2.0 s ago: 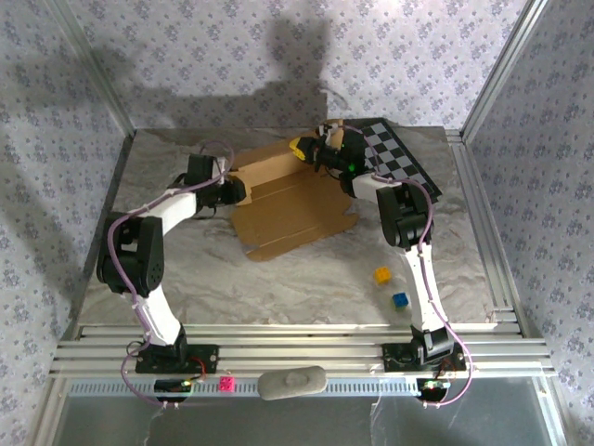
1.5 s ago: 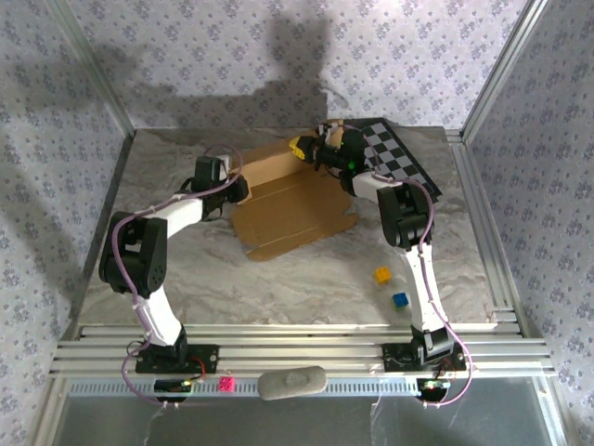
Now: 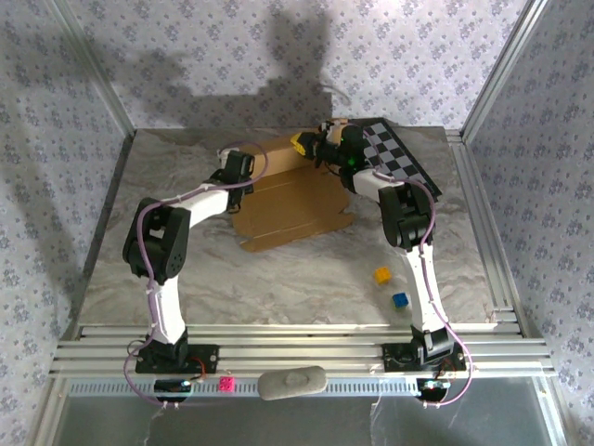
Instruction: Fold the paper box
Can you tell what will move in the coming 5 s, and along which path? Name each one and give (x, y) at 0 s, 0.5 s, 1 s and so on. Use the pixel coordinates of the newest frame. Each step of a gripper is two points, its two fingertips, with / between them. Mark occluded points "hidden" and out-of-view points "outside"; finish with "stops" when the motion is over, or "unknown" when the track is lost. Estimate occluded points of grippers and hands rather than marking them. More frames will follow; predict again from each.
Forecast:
brown cardboard box: (291, 189) (289, 187) (288, 186) (287, 185) (270, 174) (282, 165) (293, 157) (296, 157) (294, 163) (292, 169) (291, 167)
robot's left gripper: (233, 181)/(235, 180) (230, 171)/(237, 170) (231, 169)/(232, 168) (229, 169)/(230, 168) (211, 164)/(212, 164) (224, 144)/(225, 144) (227, 147)/(228, 147) (228, 152)/(228, 151) (227, 154)/(228, 154) (226, 150)/(227, 150) (226, 149)/(227, 149)
robot's right gripper: (292, 141)/(292, 141) (292, 138)/(292, 138) (293, 137)/(293, 137) (292, 139)/(293, 146) (315, 103)/(320, 116) (363, 102)/(374, 114) (362, 109)/(374, 121) (334, 72)/(344, 86) (319, 98)/(329, 110) (318, 103)/(326, 112) (320, 101)/(320, 101)

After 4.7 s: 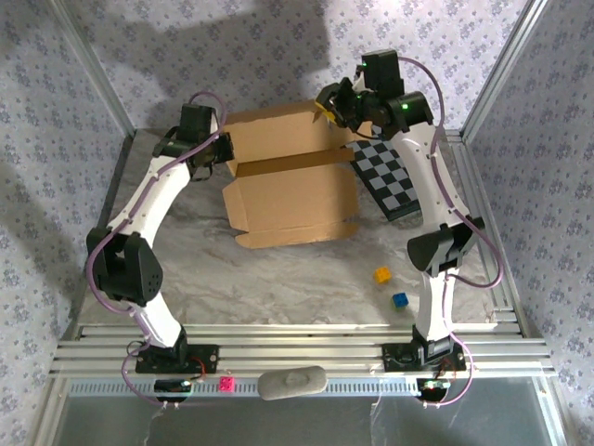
brown cardboard box: (291, 172) (291, 164) (291, 156) (292, 151) (293, 149) (291, 146) (289, 144) (291, 143) (290, 146) (292, 149) (294, 151)
robot's left gripper: (226, 149)/(227, 149) (227, 149)/(228, 148) (219, 140)/(220, 140) (223, 143)/(224, 143) stops
robot's right gripper: (318, 102)/(323, 110) (319, 91)/(325, 101) (380, 117)/(383, 123) (356, 134)/(359, 142) (338, 128)/(343, 137) (330, 126)/(335, 134) (327, 128)/(330, 134) (329, 128)/(337, 134) (368, 95)/(389, 89) (355, 97)/(377, 84) (348, 87)/(351, 85)

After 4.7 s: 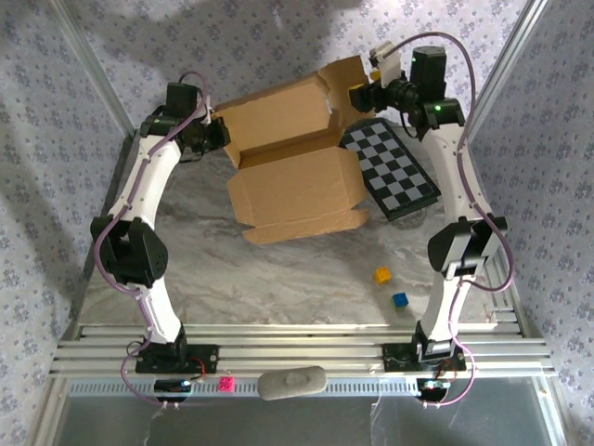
brown cardboard box: (294, 151) (294, 151) (291, 156) (292, 154) (291, 152) (288, 152) (284, 154) (282, 156) (281, 157) (282, 158) (288, 159)
robot's right gripper: (350, 90)/(370, 77) (347, 85)/(348, 85) (344, 97)/(345, 97) (315, 110)/(345, 97) (389, 69)/(404, 66) (372, 57)/(373, 62) (339, 75)/(340, 79) (322, 93)/(325, 95) (318, 104)/(324, 104) (308, 111)/(321, 108) (312, 112)/(325, 107)

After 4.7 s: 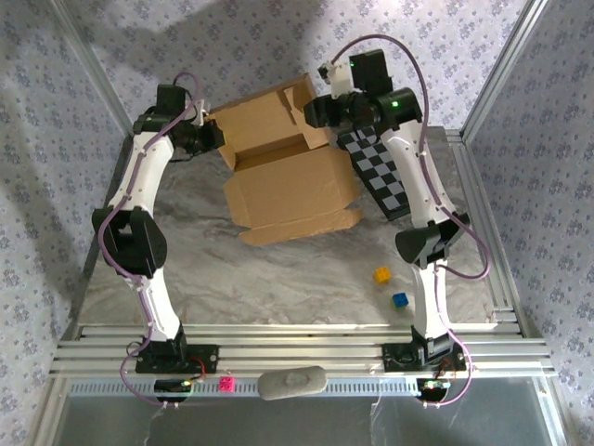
brown cardboard box: (283, 159) (291, 159) (299, 160) (306, 158) (307, 156) (306, 154) (306, 152) (305, 150) (302, 149) (295, 154) (287, 171)
robot's left gripper: (223, 143)/(224, 143) (226, 143)/(227, 142) (233, 145)/(234, 144) (236, 145)/(237, 144) (240, 142)/(241, 142) (236, 142)/(237, 141) (235, 138)/(236, 138) (235, 136)/(236, 136) (233, 136)/(234, 135) (227, 139)/(228, 139) (218, 159)/(219, 159)
robot's right gripper: (306, 113)/(321, 109) (317, 109)/(326, 106) (332, 106)/(332, 106) (340, 102)/(341, 102) (344, 98)/(344, 98) (330, 97)/(359, 88) (332, 97)/(360, 90) (343, 99)/(347, 97) (341, 99)/(343, 98) (329, 105)/(349, 96) (344, 116)/(377, 111)

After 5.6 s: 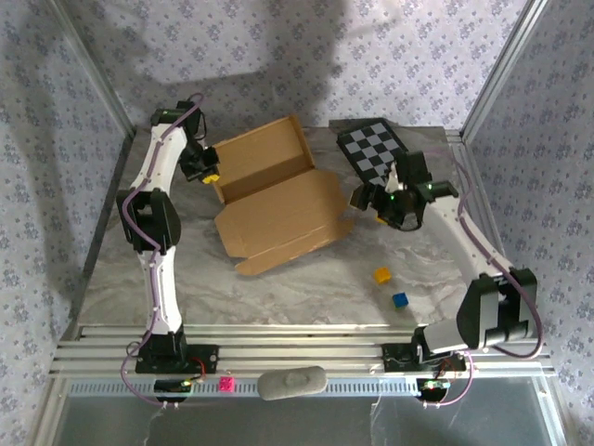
brown cardboard box: (278, 197) (278, 192) (279, 186) (283, 182) (299, 183) (309, 190) (313, 196) (296, 181) (288, 194) (284, 201) (282, 202)
robot's left gripper: (213, 180)/(214, 180) (214, 181)/(215, 181) (220, 183)/(221, 182) (216, 193)/(227, 180) (217, 175)/(232, 160) (253, 122)/(268, 120) (251, 128)/(266, 124) (209, 156)/(222, 143) (205, 155)/(210, 133) (238, 161)/(236, 135) (247, 159)/(242, 138)
robot's right gripper: (353, 204)/(375, 217) (326, 214)/(341, 231) (309, 202)/(320, 215) (315, 200)/(315, 200) (345, 188)/(345, 188) (354, 186)/(355, 186) (357, 175)/(357, 175) (328, 153)/(328, 153) (315, 166)/(315, 166) (308, 170)/(309, 170) (306, 172)/(306, 171)

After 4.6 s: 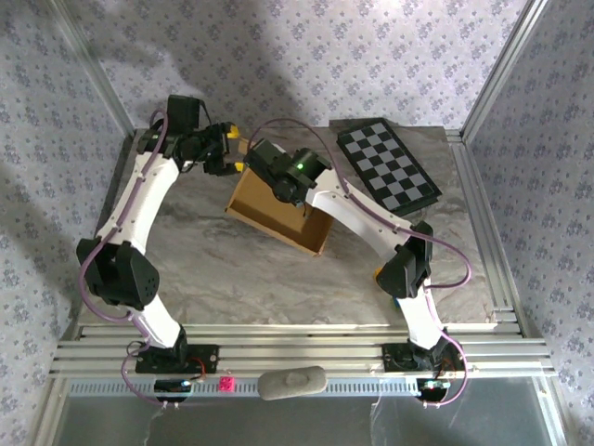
brown cardboard box: (283, 202) (282, 202) (281, 199) (280, 196) (279, 192) (279, 190) (276, 191) (274, 192) stops
robot's left gripper: (241, 164)/(237, 138) (249, 158)/(246, 143) (251, 156)/(251, 155) (241, 155)/(241, 155) (240, 149)/(240, 149) stops
robot's right gripper: (308, 170)/(308, 170) (306, 172)/(306, 171) (305, 174)/(307, 170) (324, 163)/(351, 151) (363, 180)/(377, 198) (346, 171)/(357, 192) (331, 173)/(342, 194) (329, 180)/(339, 202) (332, 183)/(343, 205) (322, 179)/(331, 202) (325, 186)/(334, 209)

